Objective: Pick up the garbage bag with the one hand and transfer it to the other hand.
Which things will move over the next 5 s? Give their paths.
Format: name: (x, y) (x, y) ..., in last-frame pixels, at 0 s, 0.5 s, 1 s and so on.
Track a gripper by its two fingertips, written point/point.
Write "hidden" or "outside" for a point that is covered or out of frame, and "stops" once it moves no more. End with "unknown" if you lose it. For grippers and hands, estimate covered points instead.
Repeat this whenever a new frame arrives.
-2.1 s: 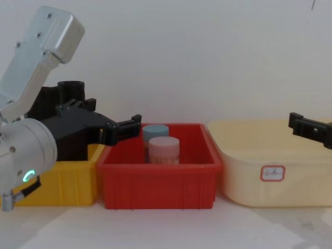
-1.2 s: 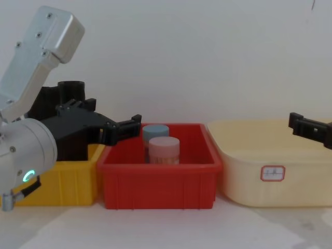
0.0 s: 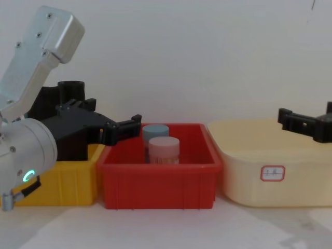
robot's right gripper: (279, 110)/(325, 103) (241, 87)/(284, 80) (199, 89)/(239, 81) (182, 100)/(219, 90) (162, 107)/(198, 95) (154, 121)/(188, 108) (151, 136)/(184, 123) (148, 143)/(181, 130) (151, 142)/(183, 130) (153, 131)/(185, 120) (145, 117)/(177, 107)

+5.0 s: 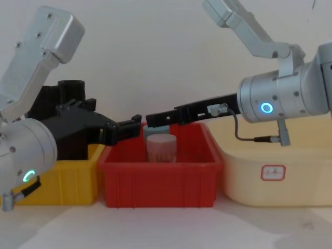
pink-lidded toothpick jar: (162, 160) (162, 160) (162, 160) (162, 160) (162, 160) (164, 159) (165, 159) (165, 159) (165, 159) (167, 145) (180, 110)
robot's right gripper: (145, 117)/(177, 107) (137, 125)/(169, 114) (137, 132)/(168, 121) (137, 141)/(168, 130) (139, 146)/(169, 135) (144, 146)/(165, 139) (145, 147)/(165, 139) (145, 147)/(165, 139) (145, 147)/(165, 140) (146, 135)/(166, 128) (154, 95)/(175, 86)

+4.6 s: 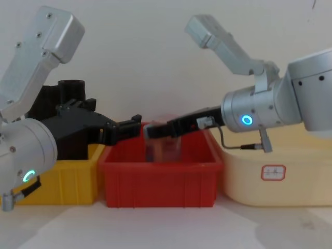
pink-lidded toothpick jar: (167, 142) (184, 103) (213, 84) (246, 96) (271, 134) (286, 157) stops
robot's left gripper: (96, 104)/(139, 122) (96, 104)/(139, 122) (96, 104)/(139, 122) (96, 104)/(139, 122) (96, 104)/(139, 122) (96, 103)/(139, 121) (83, 63)/(128, 80) (30, 38)/(79, 51) outside/(31, 61) outside/(28, 95) outside/(36, 126)
robot's right gripper: (146, 127)/(167, 119) (158, 87)/(180, 77) (189, 72)/(212, 60) (229, 76)/(253, 63) (273, 93)/(310, 72) (317, 107)/outside outside outside outside stops

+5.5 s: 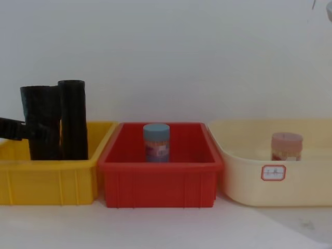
black garbage bag roll: (45, 142) (45, 142) (45, 142) (49, 141) (54, 141) (55, 141) (55, 141) (56, 125) (59, 86) (74, 64) (93, 61)
robot's left gripper: (13, 124)/(51, 135) (21, 134)/(58, 144) (35, 137)/(69, 148) (47, 139)/(77, 148) (56, 141)/(73, 147) (58, 142)/(72, 146) (59, 142)/(72, 146) (59, 132)/(73, 136) (65, 92)/(77, 93) (88, 73)/(98, 73) (104, 75)/(114, 74)
robot's right gripper: outside outside outside outside outside outside outside outside outside (329, 94)/outside (307, 54)/outside

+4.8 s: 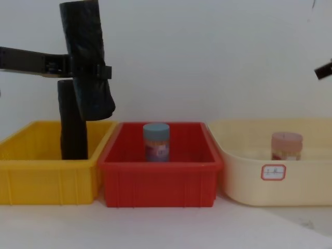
black garbage bag roll: (87, 60) (101, 63) (124, 64) (144, 64) (158, 72) (165, 77) (167, 78) stops
robot's left gripper: (100, 74)/(110, 74) (112, 76)/(122, 75) (136, 76)/(145, 76) (156, 76)/(166, 75) (169, 83)/(178, 83) (173, 90)/(183, 90) stops
robot's right gripper: (316, 71)/outside (296, 38)/outside (264, 41)/(304, 30) (223, 31)/(260, 30) (185, 8)/(220, 15) outside/(200, 3) (157, 1)/(192, 8) (157, 24)/(192, 25) (153, 42)/(188, 39) (147, 49)/(181, 45) (137, 51)/(171, 47)

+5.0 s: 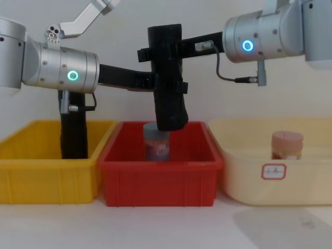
black garbage bag roll: (168, 78) (168, 78) (167, 78) (166, 78) (166, 78) (166, 78) (166, 78) (166, 78) (172, 74) (189, 65) (221, 56)
robot's left gripper: (176, 90)/(186, 90) (175, 90)/(186, 90) (175, 90)/(186, 90) (176, 90)/(186, 90) (176, 90)/(186, 90) (176, 90)/(186, 90) (176, 90)/(186, 90) (174, 90)/(188, 90) (169, 90)/(193, 90) stops
robot's right gripper: (137, 51)/(171, 47) (130, 52)/(164, 48) (132, 52)/(157, 50) (135, 52)/(154, 50) (135, 52)/(153, 50) (135, 52)/(153, 50) (135, 52)/(153, 50) (134, 52)/(153, 50) (137, 51)/(156, 49) (157, 41)/(177, 35) (190, 36)/(210, 28)

